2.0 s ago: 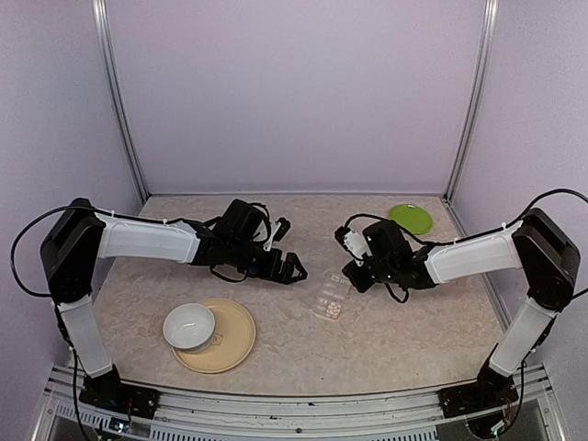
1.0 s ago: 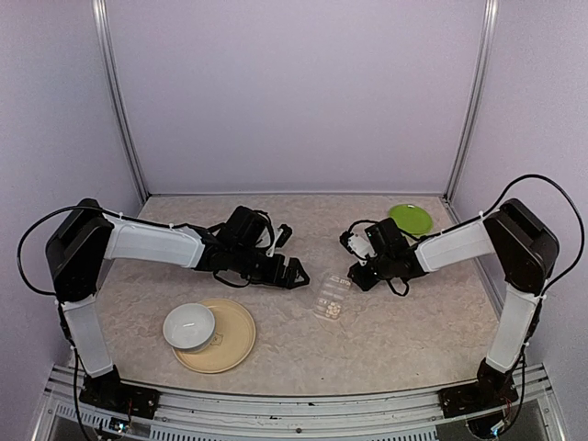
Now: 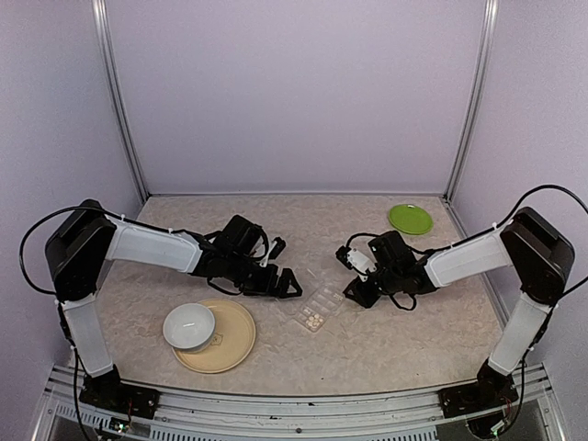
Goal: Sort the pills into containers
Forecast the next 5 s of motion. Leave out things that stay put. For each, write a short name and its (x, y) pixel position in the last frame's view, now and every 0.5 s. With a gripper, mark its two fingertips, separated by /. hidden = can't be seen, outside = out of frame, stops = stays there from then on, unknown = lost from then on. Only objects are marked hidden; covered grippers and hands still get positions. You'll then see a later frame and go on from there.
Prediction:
clear plastic pill organizer: (316, 305) (318, 308) (322, 313) stops
robot's left gripper: (274, 292)/(300, 293) (288, 291)/(309, 292) (295, 294)/(312, 298) (301, 297)/(316, 304) (298, 287)/(315, 294) (298, 286)/(316, 293) (299, 287)/(316, 293) (308, 292)/(324, 297) (315, 313)/(332, 319) stops
robot's right gripper: (344, 295)/(351, 288) (345, 295)/(352, 288) (343, 296)/(350, 289) (342, 297)/(349, 290) (350, 295)/(360, 287) (356, 296)/(370, 287) (346, 320)/(358, 311) (338, 316)/(350, 308) stops

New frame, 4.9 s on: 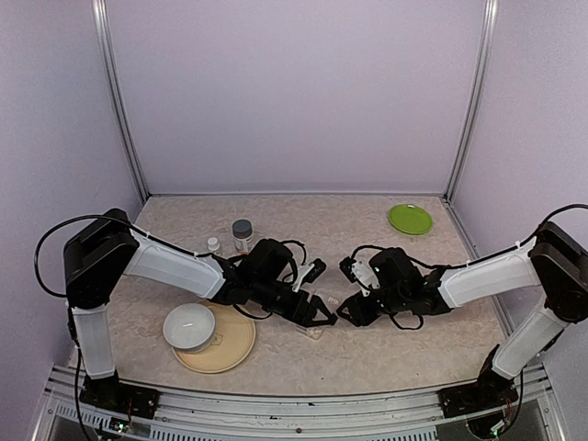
robot's left gripper: (315, 316)/(332, 321) (315, 315)/(333, 321) (315, 314)/(333, 320) (316, 314)/(334, 320) (316, 314)/(334, 319) (311, 309)/(333, 315) (294, 295)/(322, 302) (284, 304)/(315, 314) (287, 306)/(319, 319) (291, 306)/(324, 321) (289, 309)/(323, 326)
robot's right gripper: (338, 313)/(351, 304) (338, 317)/(351, 309) (333, 319)/(346, 310) (333, 321)/(345, 311) (328, 317)/(338, 307) (334, 318)/(347, 305) (341, 322)/(358, 303) (337, 328)/(359, 302) (347, 315)/(372, 291) (351, 311)/(378, 289) (351, 310)/(378, 289)

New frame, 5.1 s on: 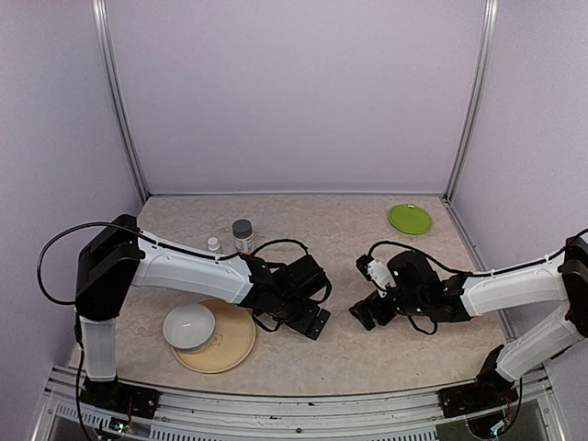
clear plastic pill organizer: hidden hidden (300, 307) (300, 307) (300, 307) (300, 307) (300, 307) (298, 306) (296, 299) (300, 289) (303, 282)
robot's left gripper: (289, 309)/(322, 327) (278, 307)/(311, 326) (260, 295)/(294, 314) (256, 294)/(290, 311) (253, 298)/(284, 316) (256, 299)/(286, 316) (267, 291)/(299, 313) (258, 300)/(288, 325) (254, 288)/(283, 313) (260, 276)/(288, 300) (269, 273)/(298, 296)

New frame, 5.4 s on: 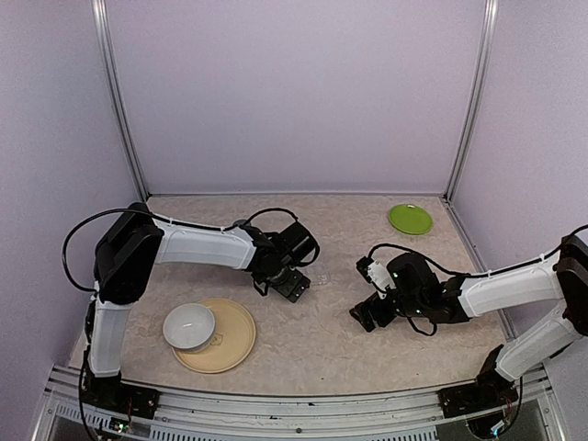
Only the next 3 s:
robot's left gripper: (268, 269)/(296, 290) (268, 262)/(297, 281) (275, 261)/(304, 279) (261, 248)/(293, 265) (209, 219)/(244, 223) (157, 221)/(190, 214) (155, 225)/(187, 216)
robot's right gripper: (351, 312)/(378, 291) (351, 312)/(378, 291) (352, 311)/(379, 290) (358, 302)/(386, 283) (398, 254)/(429, 251) (433, 239)/(467, 245) (437, 242)/(471, 249)

